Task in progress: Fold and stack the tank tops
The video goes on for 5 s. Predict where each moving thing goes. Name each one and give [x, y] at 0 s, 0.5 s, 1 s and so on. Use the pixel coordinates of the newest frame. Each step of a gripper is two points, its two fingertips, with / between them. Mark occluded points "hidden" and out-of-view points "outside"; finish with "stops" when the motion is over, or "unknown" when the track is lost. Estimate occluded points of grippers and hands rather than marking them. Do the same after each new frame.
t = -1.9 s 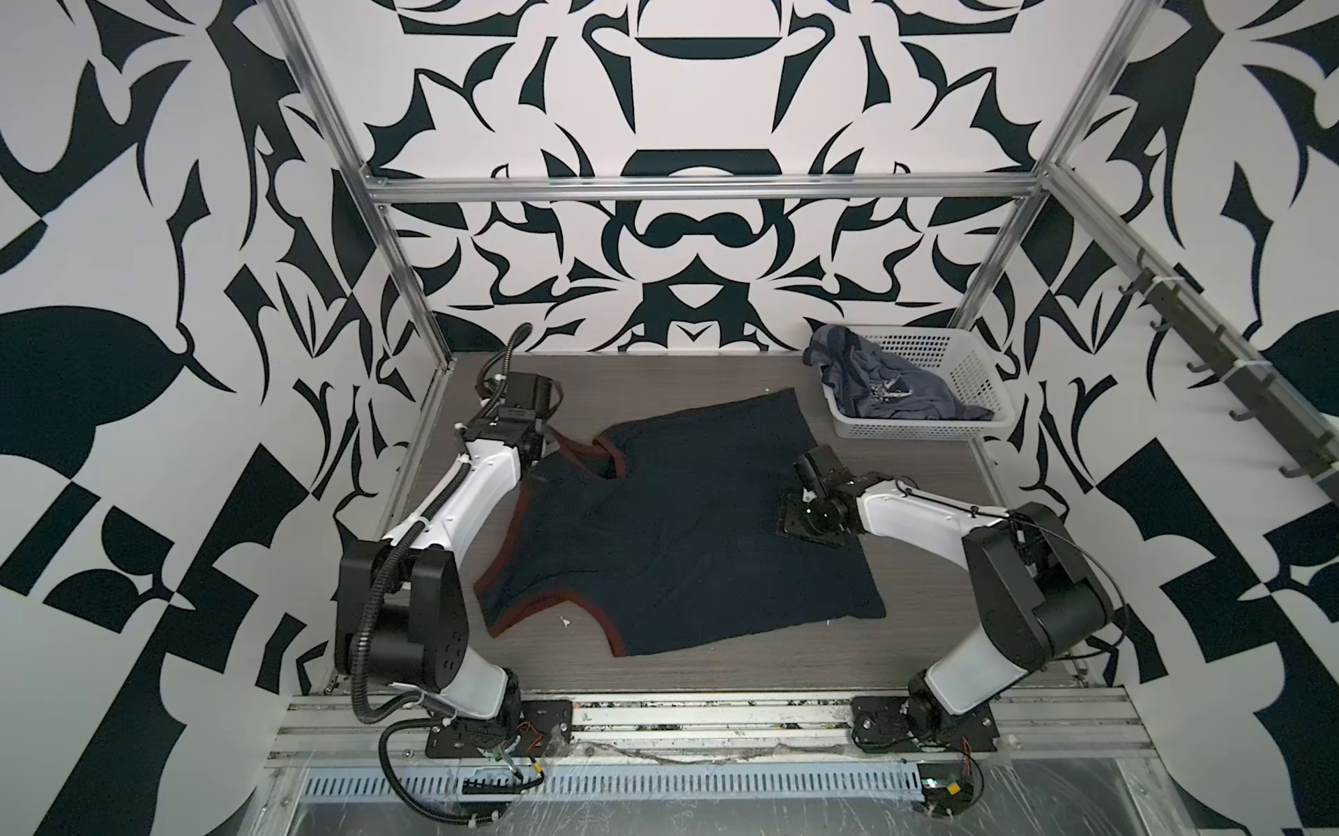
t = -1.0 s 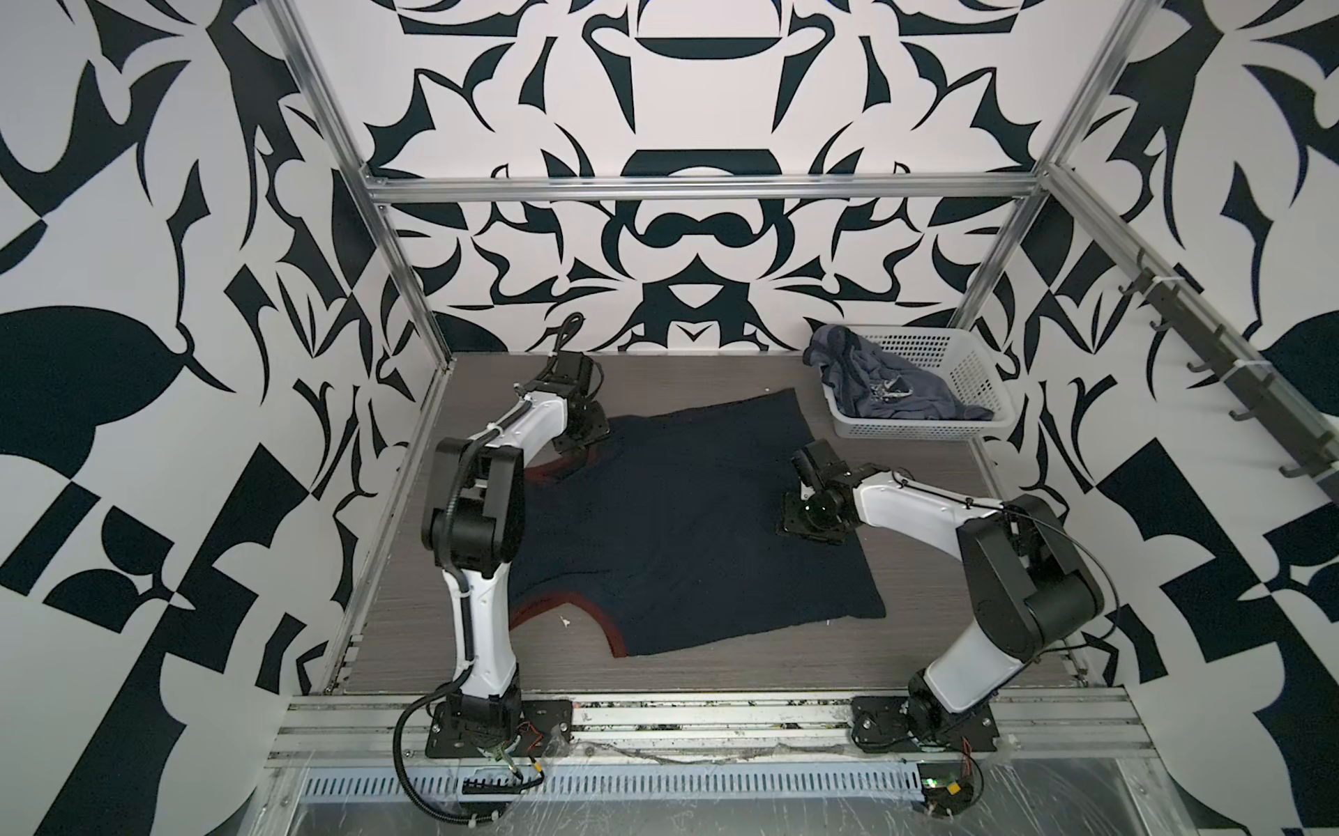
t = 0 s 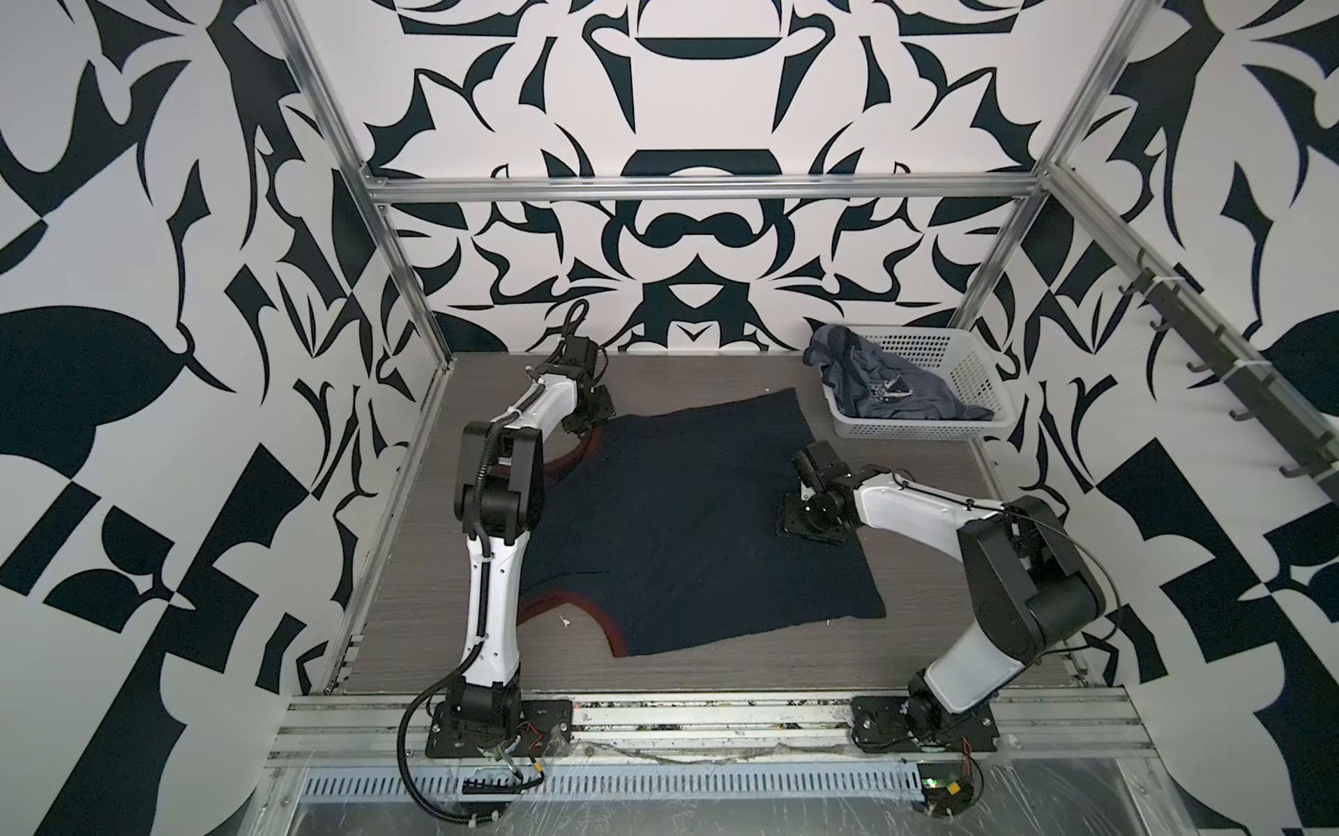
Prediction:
navy tank top with red trim: [678, 529] [678, 527] [678, 524] [677, 522] [676, 522] [674, 522] [672, 522] [673, 522] [664, 526] [647, 531] [634, 535]
left gripper: [596, 424]/[605, 420] [601, 417]/[608, 414] [586, 420]/[604, 412] [534, 442]/[558, 429] [511, 455]/[531, 444] [506, 454]/[517, 448] [493, 455]/[503, 449] [519, 472]/[543, 456] [519, 501]/[550, 475] [485, 532]/[510, 502] [477, 520]/[504, 488]
right gripper: [787, 531]/[795, 504] [787, 531]/[795, 504] [787, 531]/[795, 504] [787, 531]/[795, 504] [787, 531]/[795, 504] [787, 531]/[795, 504] [787, 531]/[795, 504] [787, 531]/[794, 502] [776, 548]/[781, 515] [757, 575]/[762, 536] [754, 557]/[760, 518]

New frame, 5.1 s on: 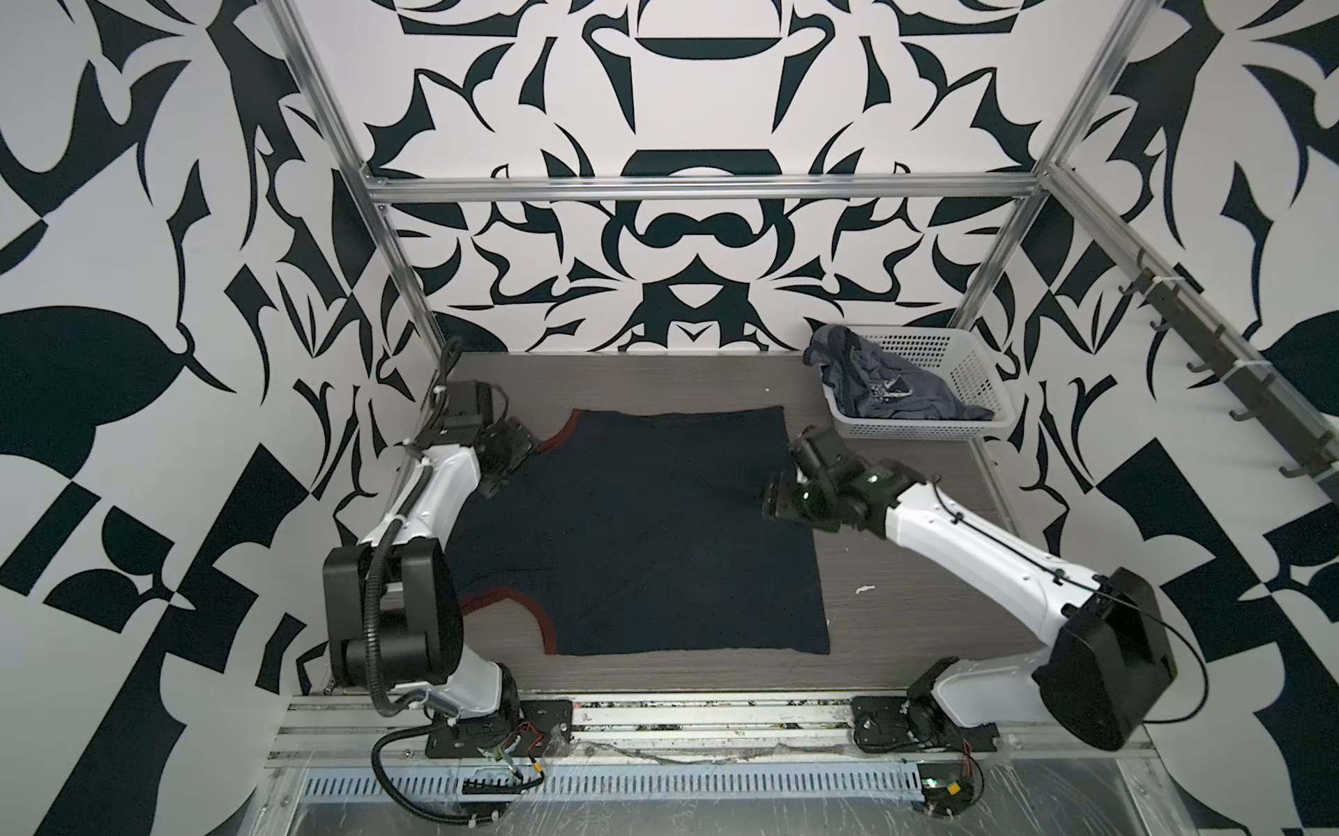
left gripper: [496, 485]/[529, 454] [559, 426]/[586, 403] [561, 420]/[584, 403] [558, 422]/[576, 409] [556, 424]/[568, 414] [557, 422]/[566, 415] [558, 418]/[565, 412] [558, 432]/[564, 426] [559, 484]/[565, 478] [552, 517]/[563, 507] [550, 495]/[582, 472]
right gripper: [766, 516]/[774, 483] [772, 426]/[776, 401] [764, 412]/[768, 389] [761, 409]/[766, 392] [758, 407]/[764, 396] [758, 407]/[764, 399] [765, 405]/[769, 399] [781, 419]/[783, 413] [798, 479]/[798, 471] [803, 520]/[805, 500] [778, 500]/[780, 470]

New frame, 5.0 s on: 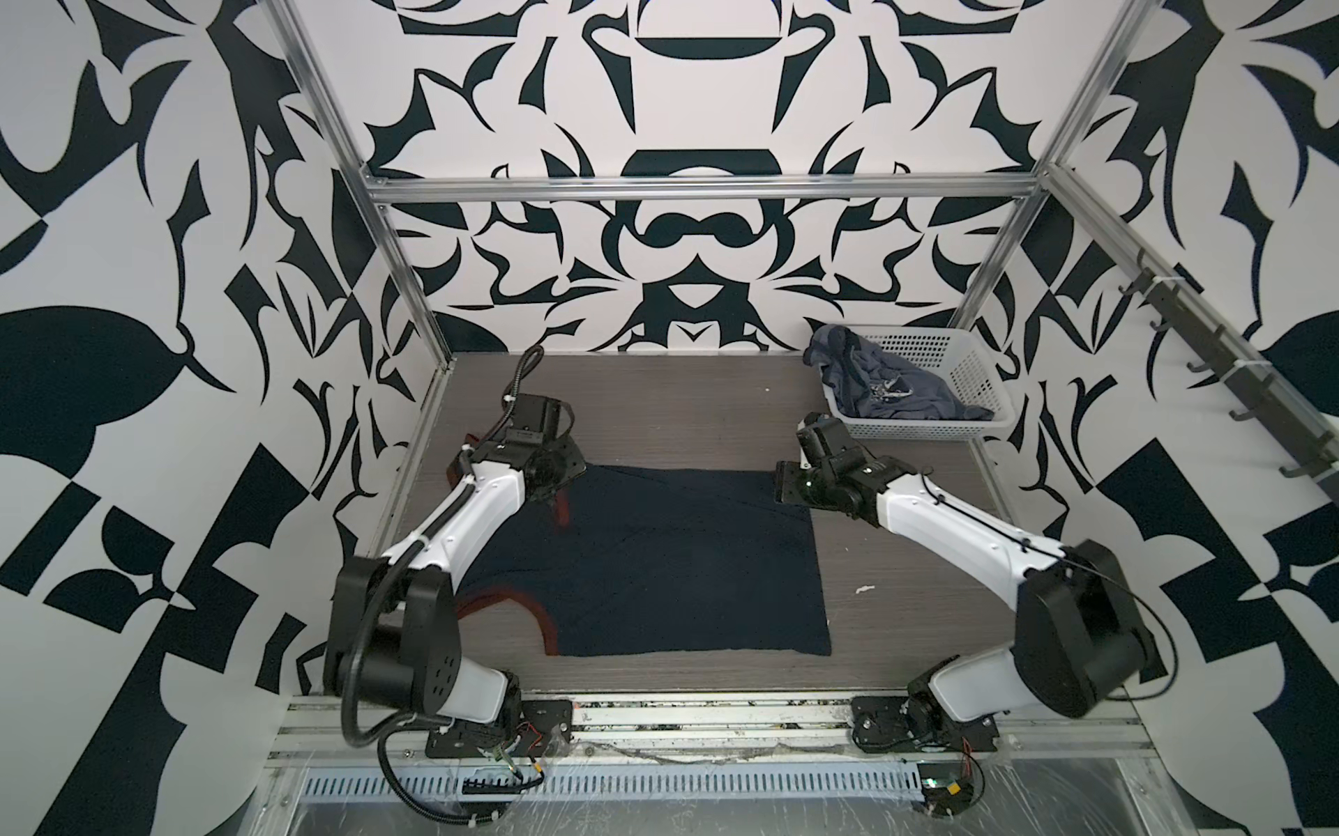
left gripper: [550, 495]/[582, 472] [571, 518]/[600, 497] stops
right gripper: [778, 500]/[780, 470] [787, 495]/[791, 470] [780, 487]/[785, 462] [778, 482]/[782, 457] [777, 476]/[781, 453] [779, 472]/[783, 453] [780, 472]/[783, 462] [780, 477]/[783, 468] [788, 465]/[790, 456] [792, 456]/[797, 441] [799, 474]/[805, 454]

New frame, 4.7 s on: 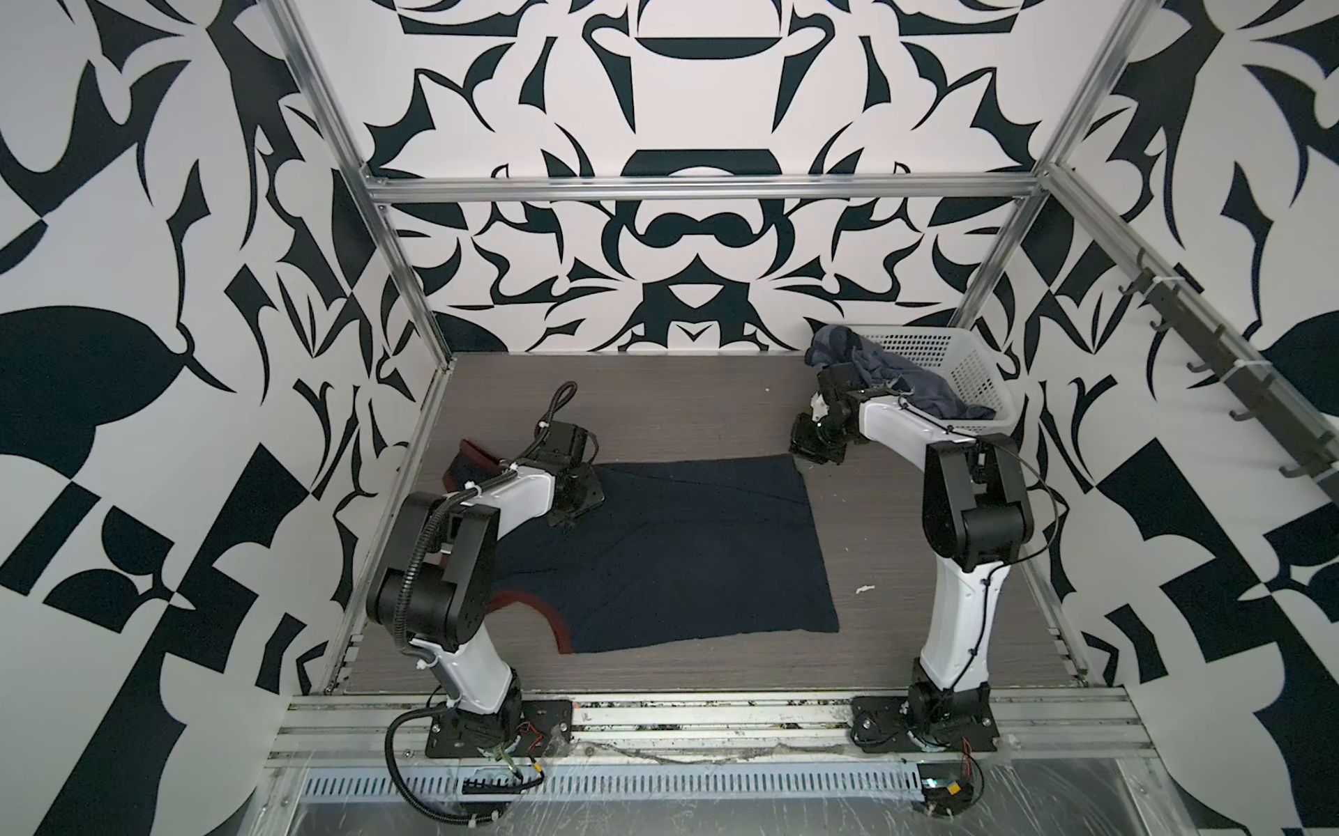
left gripper: [569, 520]/[600, 500] [567, 520]/[599, 500] [566, 520]/[598, 499] [563, 525]/[591, 507] [564, 516]/[582, 504] [571, 485]/[580, 479] [568, 425]/[577, 418] [572, 415]/[581, 409] [571, 428]/[580, 421] [571, 462]/[581, 455] [571, 496]/[581, 488]
right gripper: [793, 454]/[799, 435] [803, 488]/[810, 466] [794, 512]/[800, 491] [793, 514]/[796, 501] [791, 504]/[793, 496] [785, 479]/[787, 470] [783, 416]/[785, 408] [778, 402]/[780, 393] [783, 414]/[785, 405] [796, 449]/[798, 440] [809, 485]/[811, 475]

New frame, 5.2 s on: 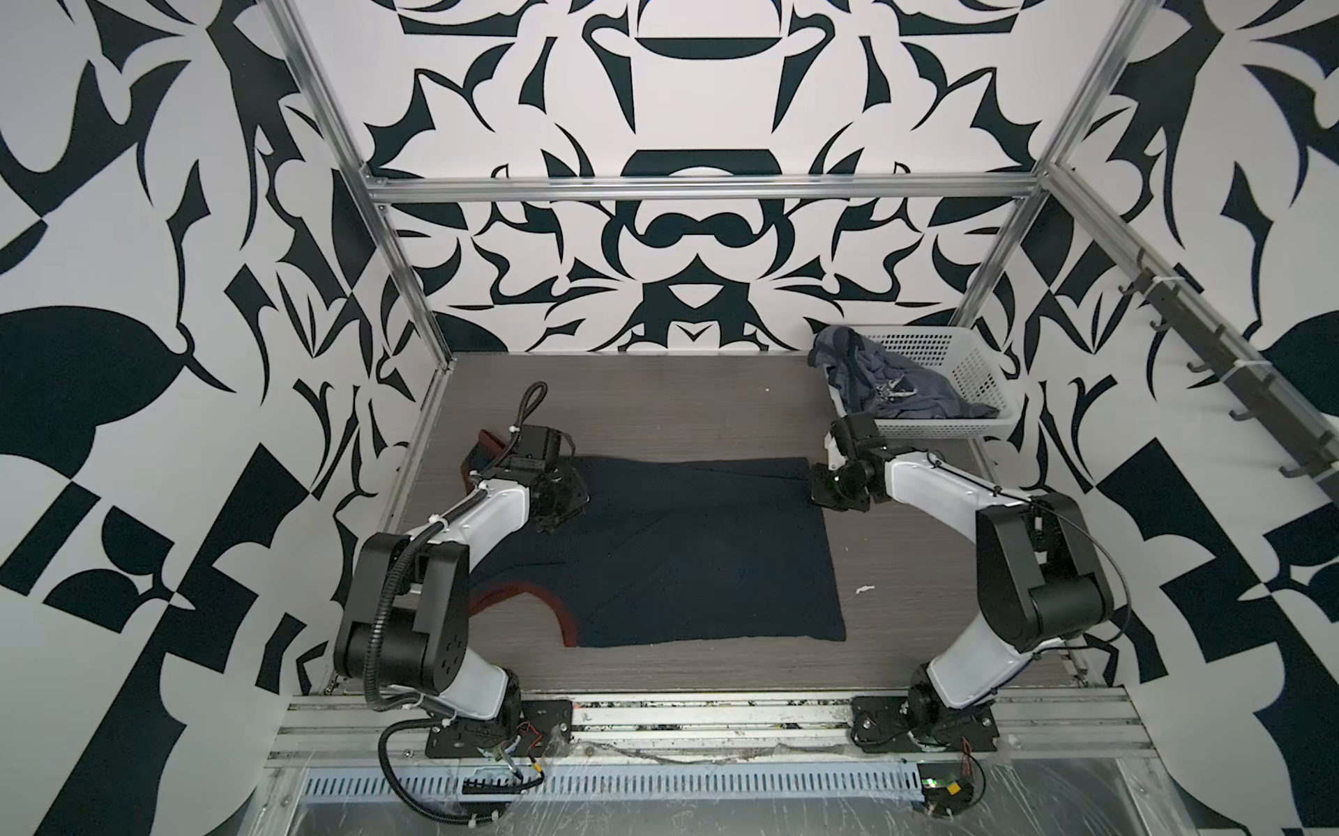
navy tank top with red trim: [646, 550] [646, 552] [648, 555] [659, 558] [674, 558] stops
left gripper: [571, 510]/[582, 502] [576, 501]/[598, 485] [581, 500]/[612, 479] [570, 510]/[599, 488] [505, 442]/[526, 419] [507, 444]/[527, 426] [508, 445]/[517, 439] [498, 467]/[506, 461] [492, 486]/[502, 478] [502, 491]/[519, 477] [513, 495]/[537, 475]
right gripper: [814, 500]/[816, 489] [791, 481]/[795, 464] [775, 470]/[781, 447] [790, 485]/[794, 462] [803, 487]/[808, 464] [803, 487]/[808, 464] [803, 487]/[808, 464] [803, 487]/[808, 464] [801, 488]/[805, 465] [791, 493]/[795, 469] [780, 498]/[785, 473]

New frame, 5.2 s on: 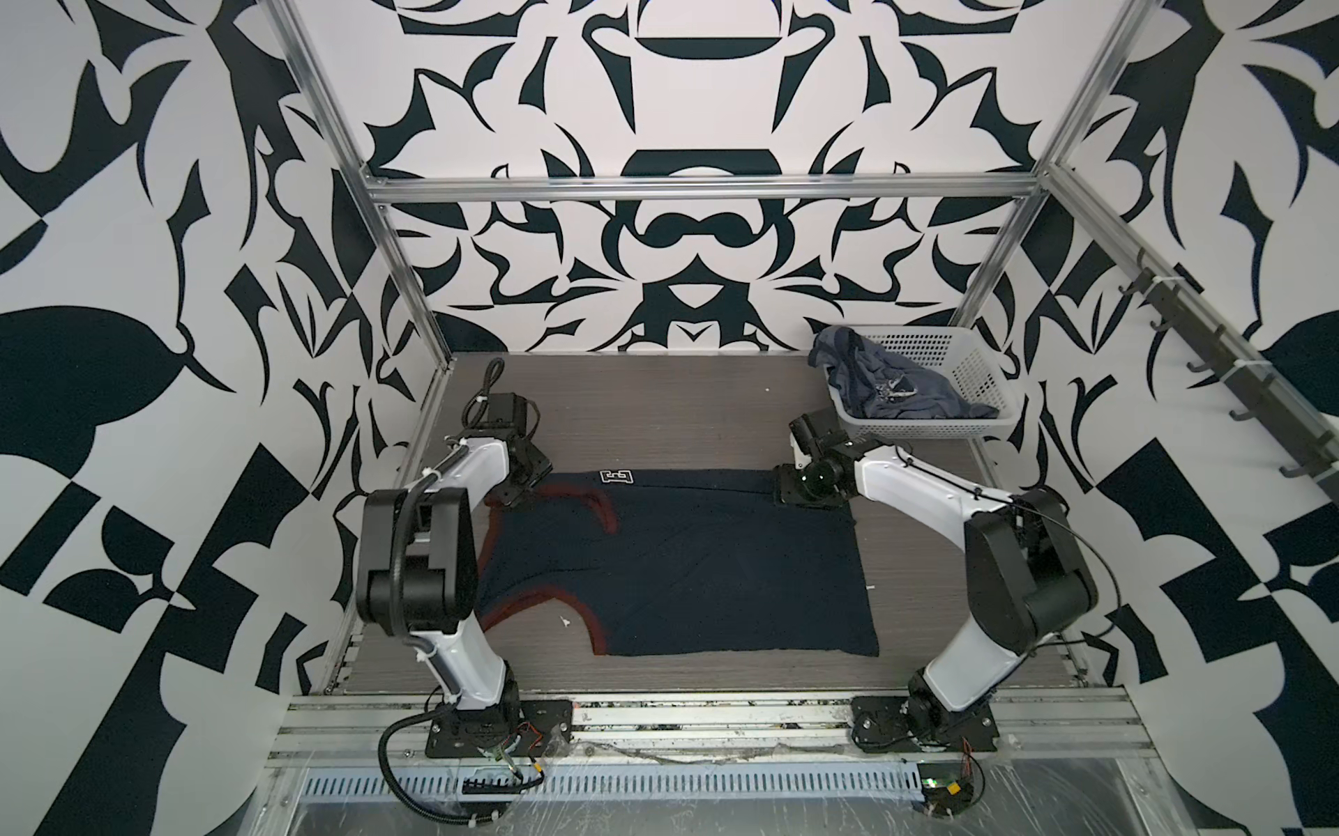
navy tank top with red trim: [676, 562] [672, 541] [667, 512] [667, 512] [667, 512] [668, 514] stops
left gripper: [517, 497]/[544, 474] [515, 481]/[542, 456] [527, 445]/[556, 424] [559, 462]/[586, 441] [590, 479]/[616, 458] [595, 487]/[621, 467] [590, 509]/[619, 488] stops
right gripper: [776, 500]/[780, 474] [770, 489]/[774, 464] [766, 462]/[770, 439] [780, 484]/[785, 460] [794, 506]/[800, 481] stops

